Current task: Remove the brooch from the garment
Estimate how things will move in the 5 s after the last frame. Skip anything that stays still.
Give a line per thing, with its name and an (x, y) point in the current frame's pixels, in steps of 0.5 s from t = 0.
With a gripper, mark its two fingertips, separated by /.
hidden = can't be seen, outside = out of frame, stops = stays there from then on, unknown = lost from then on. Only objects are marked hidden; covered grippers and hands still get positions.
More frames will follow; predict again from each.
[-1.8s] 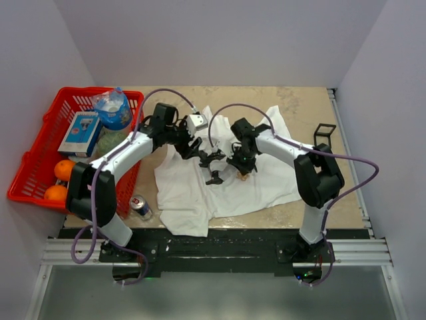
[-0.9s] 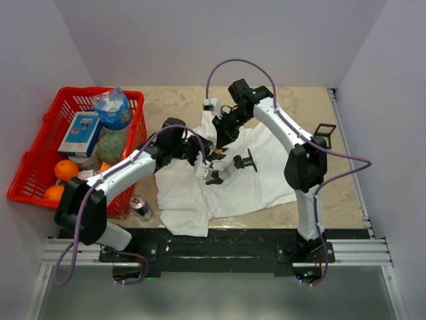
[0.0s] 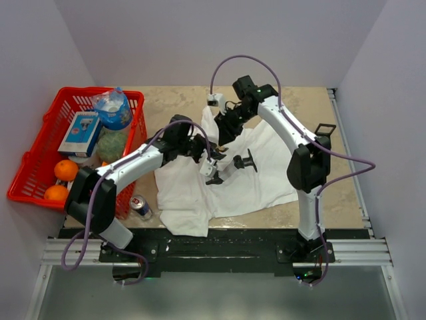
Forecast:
small orange brooch: (222, 148) hidden (228, 149) (230, 149) (231, 146) (231, 141) (231, 140) (230, 138) (229, 137) stops
robot's left gripper: (215, 146)/(215, 146) (224, 138)/(224, 138) (225, 150)/(225, 150) (226, 150)/(226, 150) (227, 145)/(227, 145) (227, 143)/(227, 143) (226, 141)/(226, 141) (226, 139)/(226, 139) stops
robot's right gripper: (220, 144)/(222, 140) (238, 132)/(240, 129) (237, 142)/(238, 139) (237, 151)/(238, 148) (234, 154)/(235, 152) (232, 152)/(233, 150) (231, 149)/(231, 148) (231, 148)/(231, 147) (230, 148)/(231, 146) (229, 143)/(230, 142) (230, 143)/(230, 142)

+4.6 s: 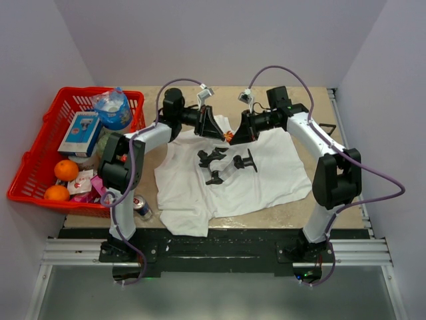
small orange brooch: (228, 136) (229, 135) (252, 128) (302, 135) (318, 133) (320, 135) (322, 137) (322, 137) (322, 138) (324, 138) (325, 139)
robot's left gripper: (225, 138)/(225, 138) (228, 135)/(226, 138) (223, 132)/(226, 139) (222, 122)/(226, 131) (220, 125)/(225, 134) stops
robot's right gripper: (230, 143)/(230, 143) (230, 142)/(231, 141) (256, 133)/(256, 132) (299, 143)/(300, 144) (316, 138)/(317, 138) (318, 141)/(320, 142) (319, 143)/(321, 144) (319, 143)/(321, 144) (320, 143)/(322, 143) (322, 142)/(327, 144) (323, 142)/(330, 144)

